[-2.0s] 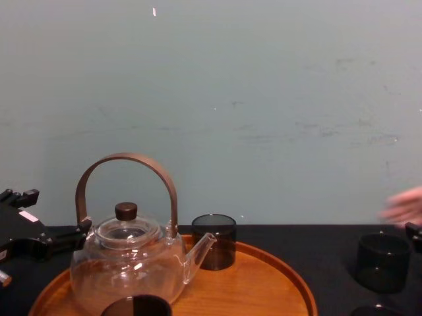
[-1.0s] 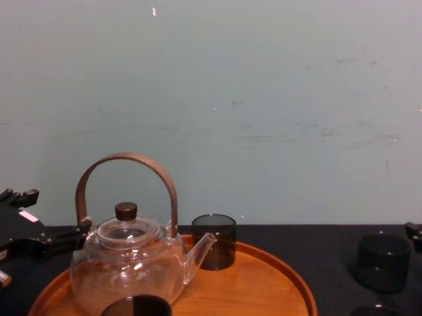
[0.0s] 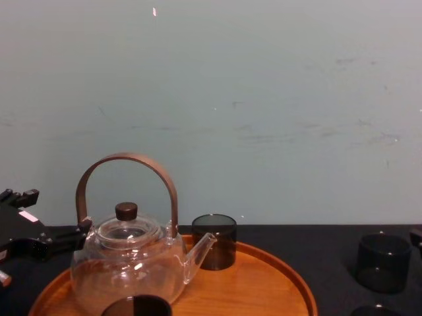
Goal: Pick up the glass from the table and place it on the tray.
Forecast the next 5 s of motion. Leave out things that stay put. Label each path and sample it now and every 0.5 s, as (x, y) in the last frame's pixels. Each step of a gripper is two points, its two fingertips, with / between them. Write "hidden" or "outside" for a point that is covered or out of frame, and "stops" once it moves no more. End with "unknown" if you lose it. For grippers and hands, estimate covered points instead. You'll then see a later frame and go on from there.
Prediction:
right gripper: (411, 236)/(421, 230) (413, 251)/(421, 246) (402, 300)/(421, 293) outside outside (396, 315)/(419, 309) outside outside (368, 315)/(400, 313) (363, 315)/(399, 315) (360, 315)/(395, 315)

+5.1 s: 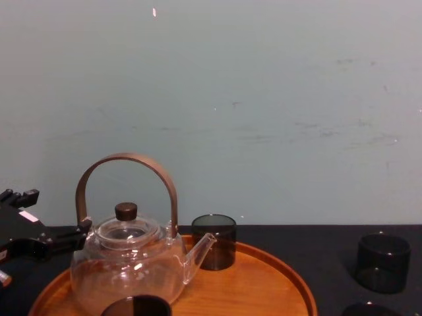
smoky gray glass: (370, 311) (374, 309) (375, 307) (362, 294) (345, 283) (312, 276) (280, 277) (253, 287) (241, 296) (234, 300) (228, 303)
right gripper: (359, 315)/(394, 315) (353, 315)/(387, 314) (349, 315)/(384, 309) (333, 307)/(372, 282) (313, 298)/(355, 260) (279, 291)/(321, 253) (249, 292)/(291, 255) (223, 305)/(266, 267) (212, 315)/(254, 279) (206, 315)/(248, 287) (200, 315)/(241, 294)

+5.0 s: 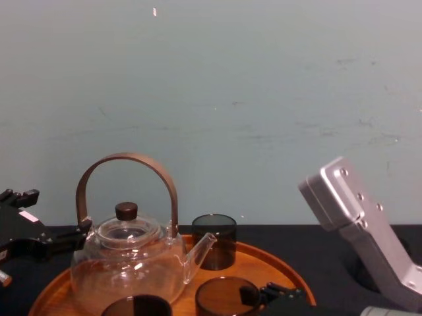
right gripper: (200, 315)/(241, 294) (195, 315)/(237, 302) (194, 315)/(235, 305) (195, 315)/(238, 307) (202, 315)/(245, 300) (218, 315)/(260, 288) (244, 315)/(286, 285) (270, 315)/(312, 282) (318, 315)/(361, 283) (349, 315)/(387, 294) (400, 275)/(416, 263)

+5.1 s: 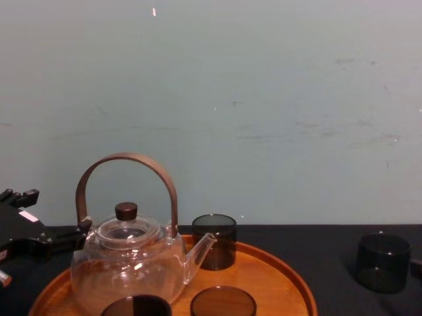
smoky gray glass: (383, 263) (383, 263) (383, 263) (382, 263) (378, 262) (377, 262) (377, 262) (375, 262) (374, 262) (373, 262) (367, 253)
right gripper: (410, 267)/(421, 257) (396, 262)/(421, 247) (384, 261)/(421, 244) (373, 260)/(415, 243) (362, 259)/(404, 244) (358, 259)/(400, 245) (355, 259)/(397, 245) (353, 259)/(395, 244) (355, 258)/(394, 244) (355, 258)/(393, 244) (348, 250)/(387, 236)

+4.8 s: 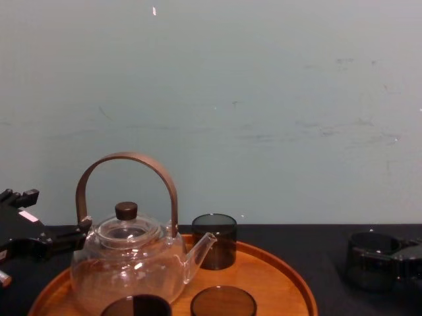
smoky gray glass: (373, 261) (358, 241) (316, 239) (282, 253) (270, 260) (267, 264) (261, 269) (258, 272) stops
right gripper: (353, 257)/(392, 244) (340, 239)/(379, 224) (299, 239)/(338, 219) (262, 254)/(301, 232) (250, 261)/(289, 238) (246, 264)/(284, 242) (240, 269)/(279, 246) (236, 273)/(276, 249) (241, 274)/(283, 250) (254, 276)/(297, 253) (296, 272)/(338, 248)

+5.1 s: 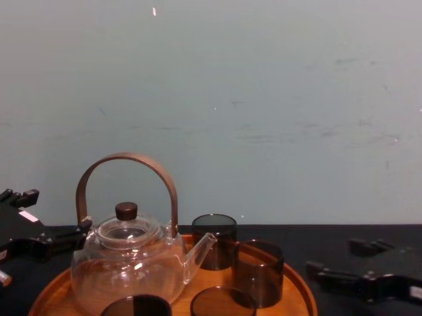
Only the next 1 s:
right gripper: (308, 270)/(350, 246) (375, 251)/(419, 233) (396, 242)/(421, 229)

